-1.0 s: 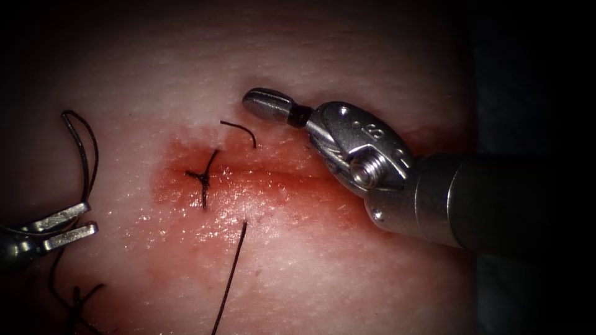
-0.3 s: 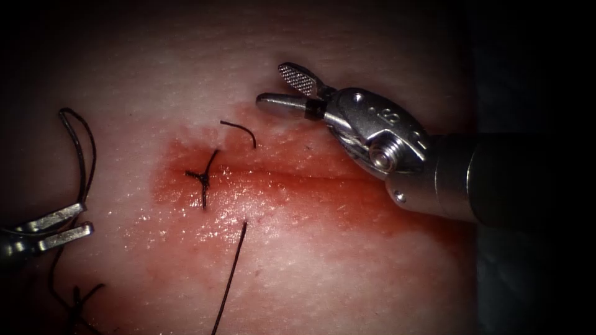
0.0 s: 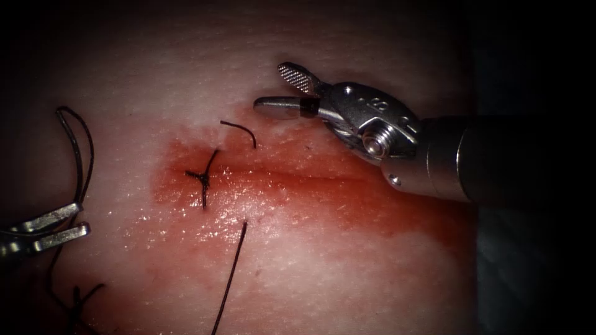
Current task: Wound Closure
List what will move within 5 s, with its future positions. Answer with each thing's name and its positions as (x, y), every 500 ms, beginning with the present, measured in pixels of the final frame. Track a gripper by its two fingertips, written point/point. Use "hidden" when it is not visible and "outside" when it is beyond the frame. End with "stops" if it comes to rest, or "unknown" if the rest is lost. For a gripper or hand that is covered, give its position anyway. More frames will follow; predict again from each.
black suture thread: (139, 238) (139, 238) (139, 238) (141, 234) (143, 230) (144, 226) (144, 226) (146, 222) (156, 207) (165, 194) (172, 189)
curved metal needle: (44, 229) (44, 229) (42, 232) (42, 233) (43, 234) (43, 235) (43, 235) (49, 224) (66, 178) (83, 136) (98, 113)
left gripper: (78, 207)/(88, 229) (78, 207)/(88, 229) (77, 210)/(87, 232) (77, 212)/(87, 233) (77, 213)/(87, 234) (77, 214)/(88, 235) (79, 214)/(89, 235) (84, 204)/(94, 225) (102, 160)/(112, 181) (121, 120)/(129, 139) (129, 93)/(139, 124)
right gripper: (279, 65)/(253, 103) (250, 100)/(230, 140) (244, 103)/(225, 143) (246, 97)/(233, 125) (249, 90)/(241, 106) (250, 85)/(246, 92) (253, 84)/(244, 97) (268, 78)/(241, 117) (273, 107)/(247, 149) (277, 133)/(253, 178) (279, 143)/(256, 190)

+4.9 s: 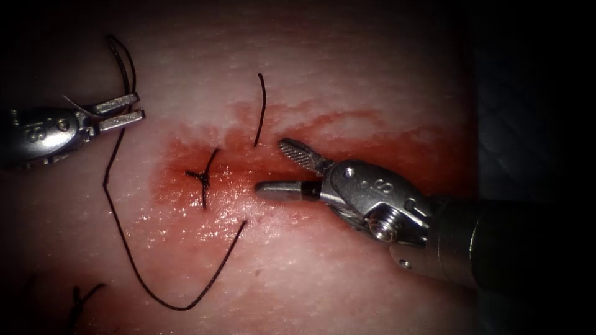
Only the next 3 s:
curved metal needle: (101, 112) (88, 120) (66, 141) (56, 153) stops
left gripper: (137, 97)/(143, 114) (95, 80)/(124, 160) (49, 98)/(77, 181) outside outside (88, 114)/(99, 159) (94, 132)/(101, 170)
right gripper: (278, 141)/(255, 188) (281, 150)/(257, 196) (278, 152)/(253, 199) stops

